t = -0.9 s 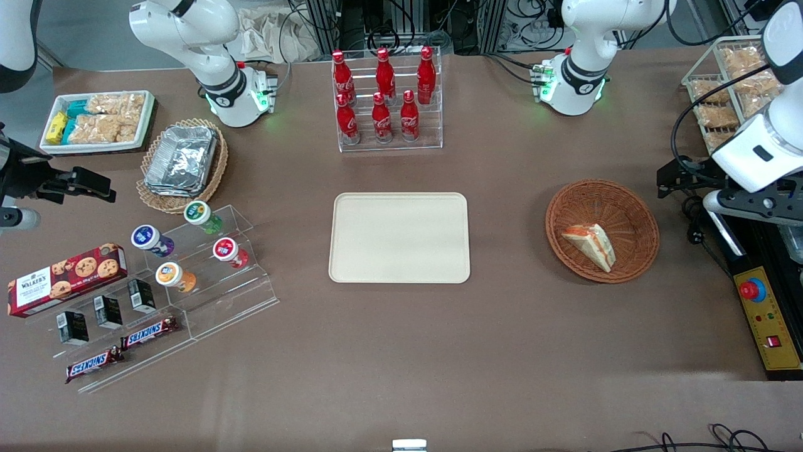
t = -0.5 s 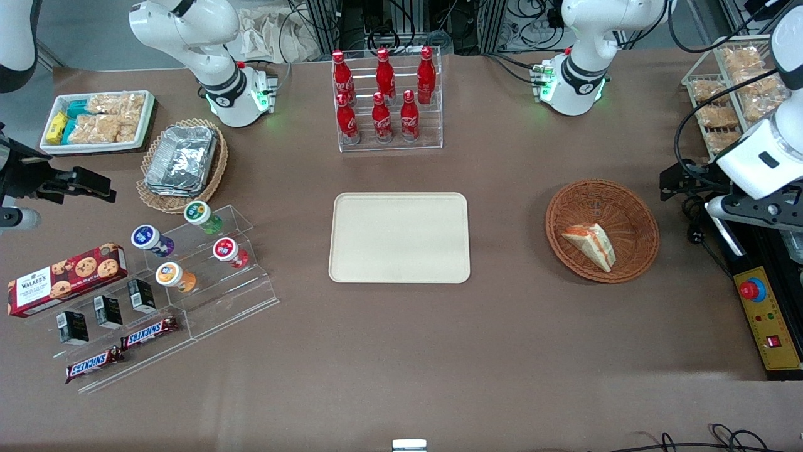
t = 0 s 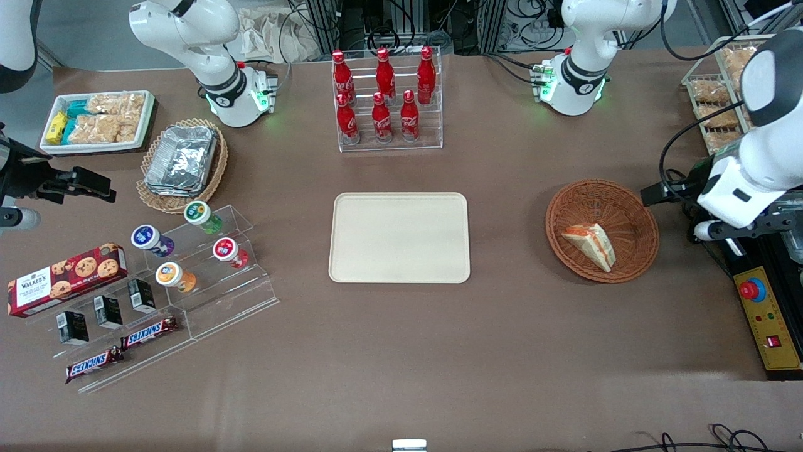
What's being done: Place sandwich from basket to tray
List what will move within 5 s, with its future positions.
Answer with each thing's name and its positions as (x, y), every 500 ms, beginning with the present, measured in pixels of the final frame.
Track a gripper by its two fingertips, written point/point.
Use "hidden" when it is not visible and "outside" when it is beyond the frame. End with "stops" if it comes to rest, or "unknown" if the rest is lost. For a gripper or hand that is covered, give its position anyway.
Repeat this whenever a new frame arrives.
wrapped triangular sandwich: (591, 245) (591, 245) (591, 245) (591, 245) (591, 245) (594, 246) (586, 242) (564, 240) (515, 246) (466, 252) (449, 254)
gripper: (645, 202)/(691, 197) (617, 220)/(647, 199) (603, 233)/(626, 208) (587, 241)/(608, 217) (582, 238)/(602, 215) (586, 235)/(594, 225) (603, 224)/(609, 219) (540, 214)/(547, 210) (464, 209)/(471, 207) (450, 231)/(457, 229) (441, 236)/(453, 232)

